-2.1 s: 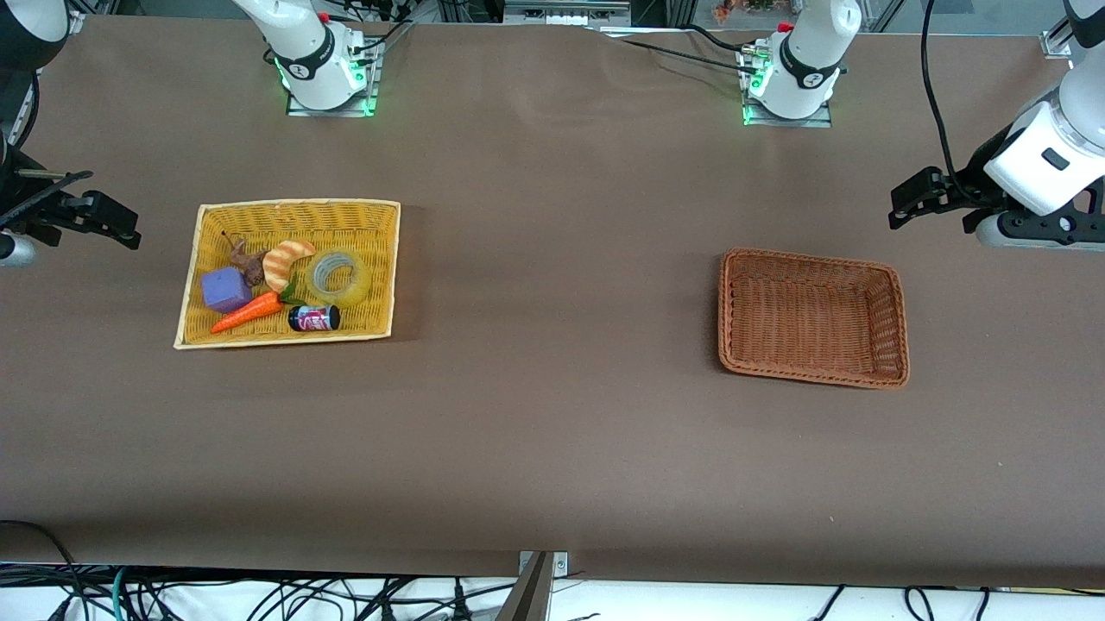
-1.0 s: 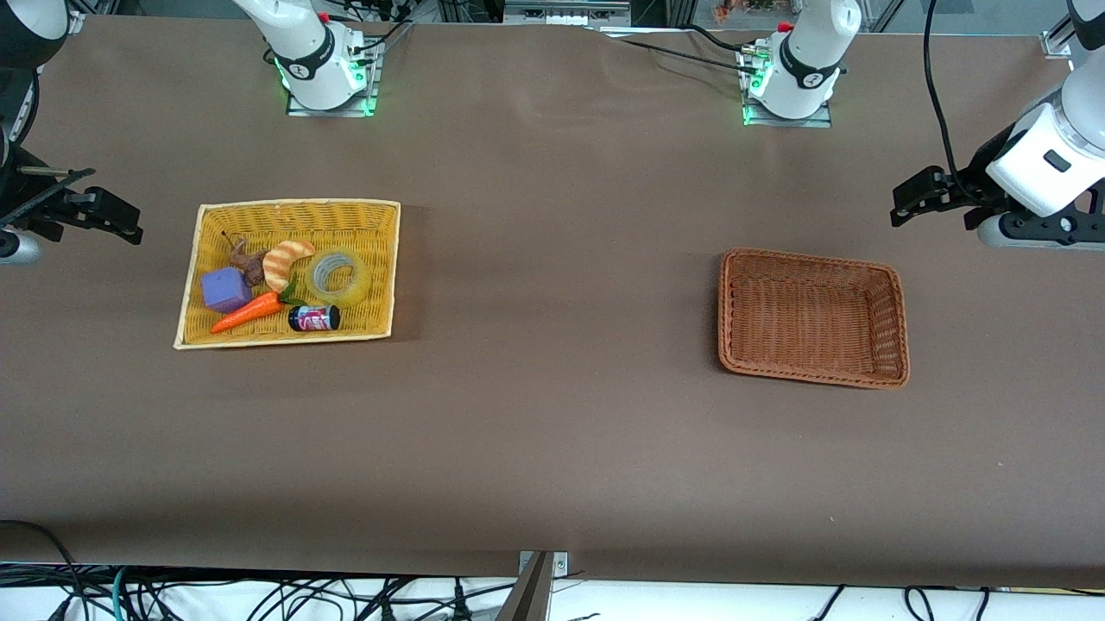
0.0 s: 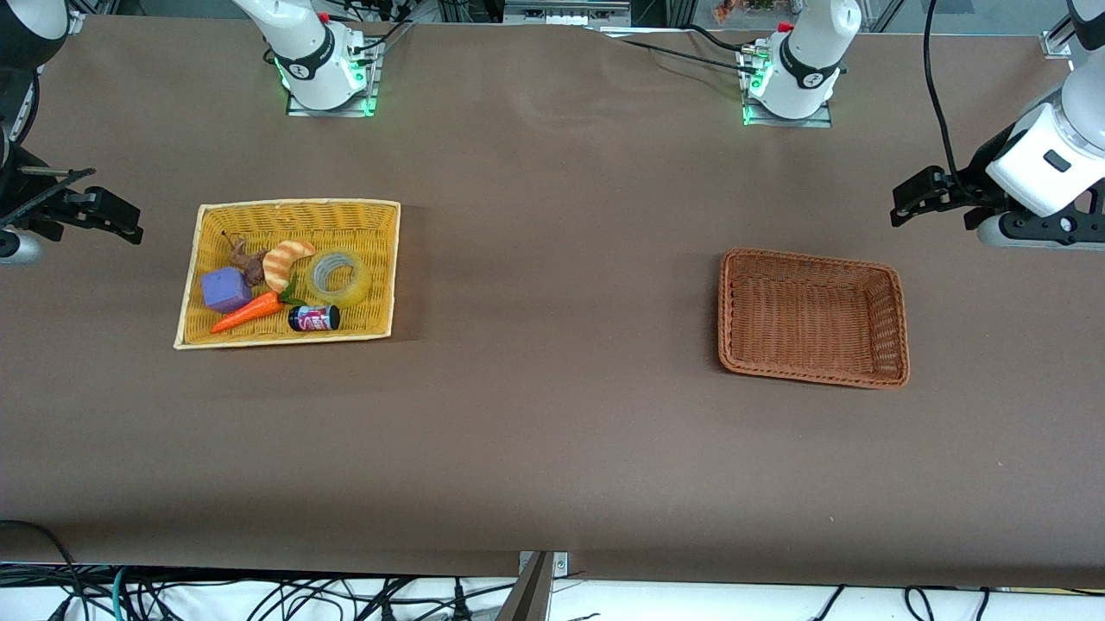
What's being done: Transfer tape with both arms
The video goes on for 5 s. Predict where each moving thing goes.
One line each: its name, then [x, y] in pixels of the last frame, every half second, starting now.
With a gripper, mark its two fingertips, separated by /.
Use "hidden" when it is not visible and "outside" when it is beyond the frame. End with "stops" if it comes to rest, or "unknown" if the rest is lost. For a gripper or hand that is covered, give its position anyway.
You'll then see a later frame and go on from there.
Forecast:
robot's right gripper: [64, 234]/[136, 237] [64, 234]/[136, 237] [80, 240]/[150, 242] [194, 278]/[249, 279] [298, 269]/[345, 273] [320, 270]/[365, 274] [332, 277]/[375, 280] [336, 277]/[379, 280] [349, 278]/[375, 280] [355, 279]/[365, 280] [343, 280]/[354, 281]

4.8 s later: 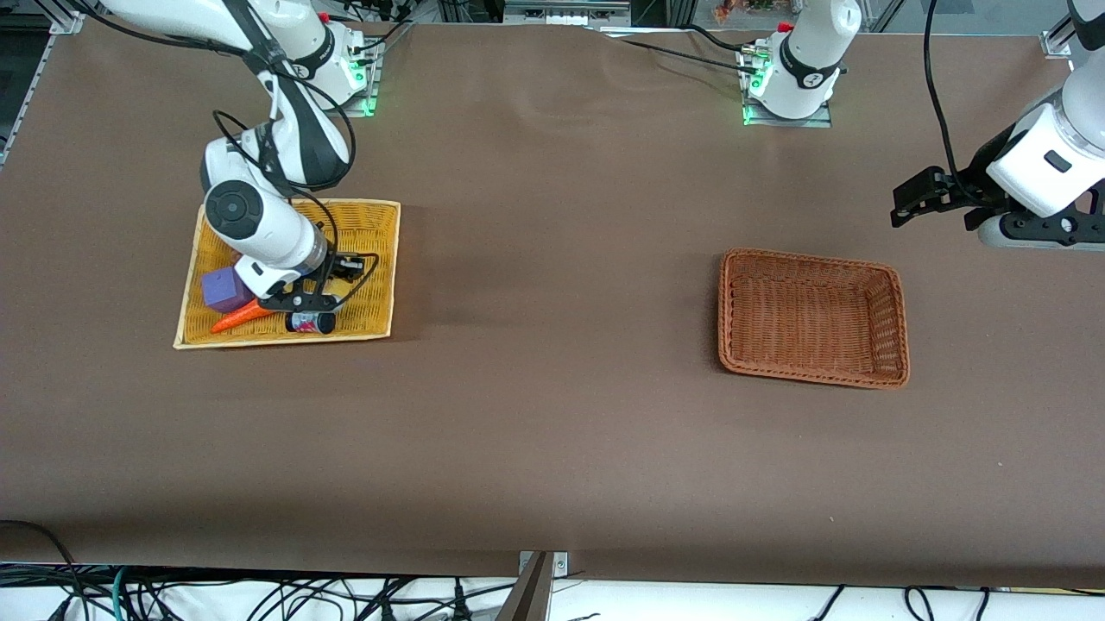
yellow tape roll: [326, 278] [422, 272] [512, 271] [544, 273] stops
robot's left gripper: [896, 219]/[963, 222] [896, 219]/[963, 222] [896, 219]/[963, 222] [896, 219]/[963, 222] [896, 219]/[963, 222] [896, 219]/[963, 222] [896, 219]/[963, 222] [889, 217]/[956, 221] [798, 238]/[858, 249] [614, 254]/[666, 259] [550, 245]/[596, 247]
robot's right gripper: [338, 278]/[349, 279] [427, 274]/[439, 277] [540, 273]/[550, 277] [562, 277]/[572, 281] [562, 279]/[572, 282] [560, 279]/[570, 282] [544, 281]/[579, 292] [393, 315]/[451, 318] [189, 327]/[251, 324] [91, 264]/[160, 264] [63, 223]/[136, 226]

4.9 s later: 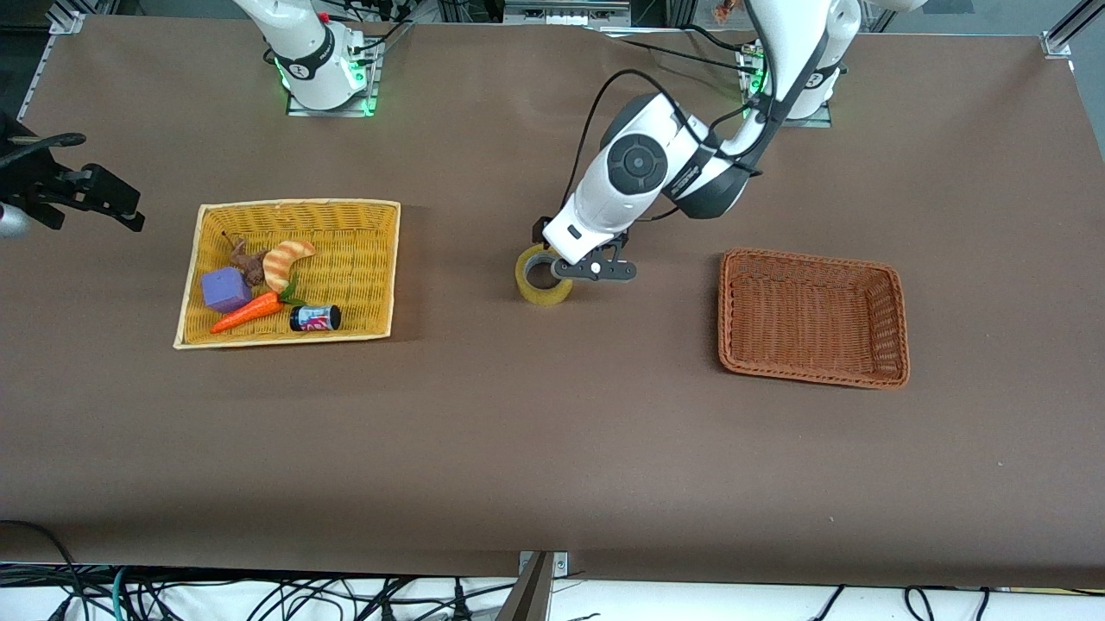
yellow tape roll: [546, 274] [546, 274] [546, 274] [542, 274] [585, 290] [694, 297] [748, 302] [768, 309] [786, 316] stops
robot's left gripper: [549, 241]/[597, 244] [545, 252]/[589, 254] [546, 262]/[588, 262] [553, 265]/[576, 266] [579, 283]/[590, 284] [724, 304]/[735, 307] [803, 308]/[815, 312] [801, 323]/[815, 327] [812, 316]/[859, 330] [866, 275]/[925, 291] [888, 208]/[958, 229]

